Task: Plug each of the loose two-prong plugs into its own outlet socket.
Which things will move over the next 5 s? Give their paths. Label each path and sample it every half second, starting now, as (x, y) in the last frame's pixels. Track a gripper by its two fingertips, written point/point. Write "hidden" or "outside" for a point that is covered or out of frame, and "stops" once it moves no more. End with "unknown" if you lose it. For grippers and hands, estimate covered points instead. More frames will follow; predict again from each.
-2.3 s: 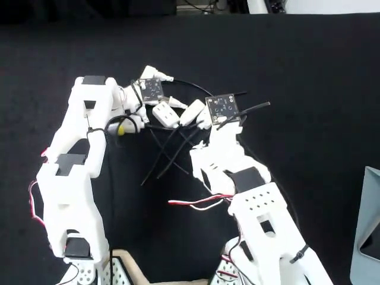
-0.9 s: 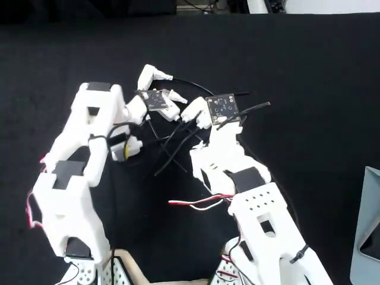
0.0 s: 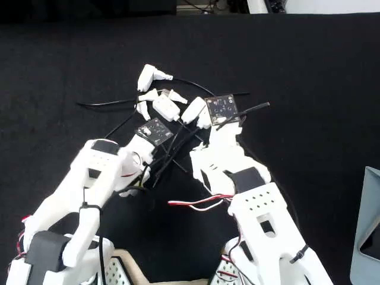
white outlet socket with black cord: (132, 181) (126, 173) (126, 170) (126, 170) (126, 170) (129, 170) (136, 173) stops
white two-prong plug with black cord: (201, 148) (201, 148) (170, 158) (148, 158) (169, 145) (187, 136) (189, 134) (166, 149) (137, 168) (133, 172) (129, 170)
left gripper: (141, 188)/(129, 173) (131, 176)/(121, 164) (93, 173)/(85, 170) (79, 181)/(71, 179) (88, 179)/(80, 177) (112, 170)/(104, 168) (121, 163)/(113, 160) (108, 167)/(99, 165) (89, 173)/(80, 173) stops
right gripper: (197, 151)/(207, 147) (197, 151)/(207, 147) (166, 162)/(176, 156) (145, 163)/(154, 156) (164, 149)/(174, 142) (182, 138)/(192, 133) (184, 137)/(195, 132) (162, 152)/(171, 146) (134, 172)/(142, 164) (130, 176)/(138, 168) (127, 175)/(134, 167)

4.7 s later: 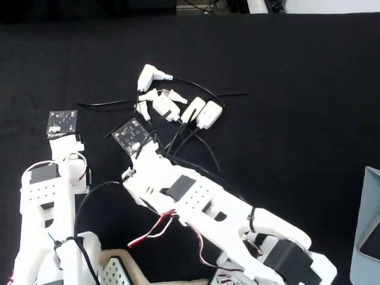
white outlet socket with black cord: (137, 173) (137, 173) (139, 174) hidden hidden (149, 127) (195, 87) (212, 70) (228, 52) (211, 62) (205, 62)
white outlet socket with black cord: (193, 110) (193, 110) (193, 110) (193, 110) (193, 109) (192, 103) hidden hidden (201, 97) stops
white two-prong plug with black cord: (131, 173) (128, 168) (132, 175) hidden hidden (146, 129) (190, 89) (206, 72) (221, 54) (203, 59) (195, 53)
right gripper: (129, 178)/(137, 170) (125, 173)/(133, 165) (131, 179)/(138, 170) (131, 180)/(138, 172) (132, 173)/(139, 164) (142, 135)/(151, 128) (186, 94)/(197, 89) (201, 77)/(212, 73) (216, 59)/(227, 56) (199, 61)/(210, 58) (197, 64)/(214, 59)

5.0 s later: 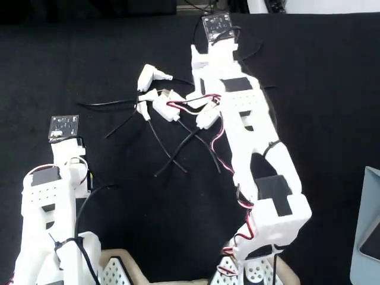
white outlet socket with black cord: (166, 108) (166, 108) (165, 110) (164, 112) (164, 114) (163, 118) (162, 122) (167, 142) (177, 171) (178, 178) (178, 178)
white outlet socket with black cord: (201, 97) (201, 97) (203, 111) (205, 122) hidden hidden hidden hidden (217, 162) stops
white outlet socket with black cord: (209, 115) (209, 115) (209, 138) (211, 160) (219, 166) (232, 166) (245, 167) (253, 168) stops
white two-prong plug with black cord: (149, 96) (149, 96) (149, 96) (149, 96) (149, 98) (148, 103) (147, 108) (152, 126) (159, 152) (158, 159) (158, 159)
white two-prong plug with black cord: (142, 110) (142, 110) (142, 110) (142, 110) (142, 112) (142, 116) (141, 119) (145, 136) (151, 162) (150, 169) (150, 169)
right gripper: (197, 64)/(214, 59) (191, 94)/(214, 87) (196, 116)/(218, 110) (196, 120)/(217, 115) (184, 111)/(205, 104) (171, 114)/(191, 107) (157, 117)/(176, 110) (155, 129)/(172, 121) (160, 145)/(177, 136) (159, 149)/(174, 140) (157, 160)/(171, 151)

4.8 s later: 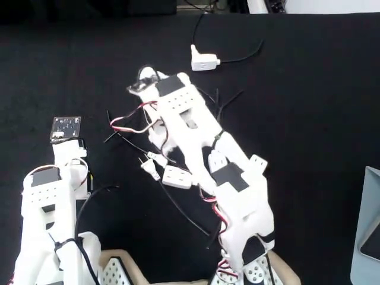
white two-prong plug with black cord: (158, 159) (158, 159) (158, 159) (154, 159) (145, 145) (148, 140) (154, 171) (159, 185) (161, 182) (163, 171) (166, 165)
left gripper: (91, 177)/(83, 177) (91, 177)/(83, 177) (91, 177)/(83, 177) (91, 177)/(83, 177) (91, 177)/(83, 177) (91, 177)/(82, 177) (88, 176)/(79, 176) (88, 176)/(79, 176) (88, 176)/(79, 176) (89, 171)/(81, 171) (97, 156)/(88, 154)
right gripper: (160, 154)/(176, 145) (153, 165)/(166, 156) (151, 167)/(163, 157) (150, 164)/(159, 155) (142, 150)/(151, 142) (145, 145)/(154, 137) (151, 176)/(160, 168) (156, 190)/(165, 182) (158, 187)/(167, 179) (159, 176)/(169, 168) (159, 172)/(172, 163)

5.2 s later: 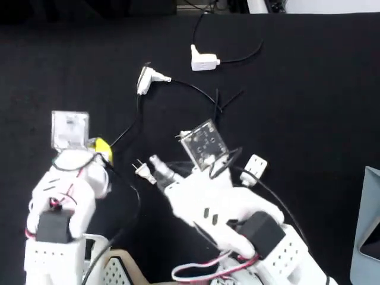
white outlet socket with black cord: hidden (178, 178) (178, 178) (178, 178) (178, 178) (178, 178) (178, 178) (172, 177) (157, 175) stops
white outlet socket with black cord: (219, 166) (219, 166) (219, 166) (219, 166) (219, 166) (219, 166) (219, 166) (219, 160) (213, 139) (212, 135) (212, 135)
white outlet socket with black cord: (254, 170) (254, 170) (254, 170) hidden hidden hidden hidden hidden (255, 151) stops
white two-prong plug with black cord: (162, 167) (152, 179) (156, 185) (192, 160) (222, 140) (231, 138) (235, 138) (235, 138) (235, 138) (230, 139) (194, 145)
white two-prong plug with black cord: (144, 172) (144, 172) hidden hidden (144, 172) hidden hidden hidden (138, 182) stops
left gripper: (100, 138)/(93, 140) (134, 151)/(128, 151) (147, 159)/(143, 157) (144, 169)/(138, 163) (145, 178)/(139, 168) (166, 186)/(164, 168) (177, 190)/(175, 168) (179, 189)/(172, 167) (166, 182)/(154, 165) (153, 169)/(143, 159) (121, 163)/(112, 158)
right gripper: (156, 174)/(167, 164) (147, 185)/(156, 175) (151, 191)/(159, 178) (185, 163)/(196, 156) (214, 140)/(228, 139) (223, 138)/(237, 139) (226, 137)/(240, 138) (226, 137)/(240, 138) (226, 137)/(240, 138) (222, 139)/(236, 140) (186, 149)/(199, 144)

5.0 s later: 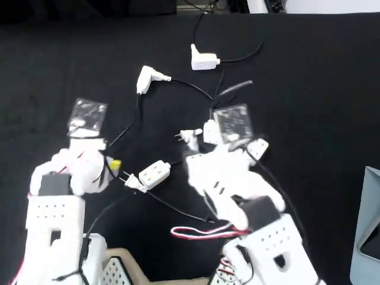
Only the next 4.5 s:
white two-prong plug with black cord: (194, 145) (150, 156) (147, 162) (144, 170) (145, 177) (146, 177) (144, 172) (146, 168) (146, 170) (145, 175)
left gripper: (121, 163)/(112, 158) (112, 159)/(105, 162) (111, 157)/(105, 160) (126, 155)/(120, 158) (139, 158)/(133, 160) (131, 160)/(125, 162) (113, 154)/(107, 157) stops
right gripper: (186, 149)/(199, 144) (144, 162)/(156, 154) (141, 167)/(153, 160) (139, 176)/(149, 166) (140, 183)/(149, 172) (141, 183)/(150, 173) (138, 177)/(149, 169) (140, 174)/(151, 166) (140, 175)/(152, 167) (140, 180)/(151, 172)

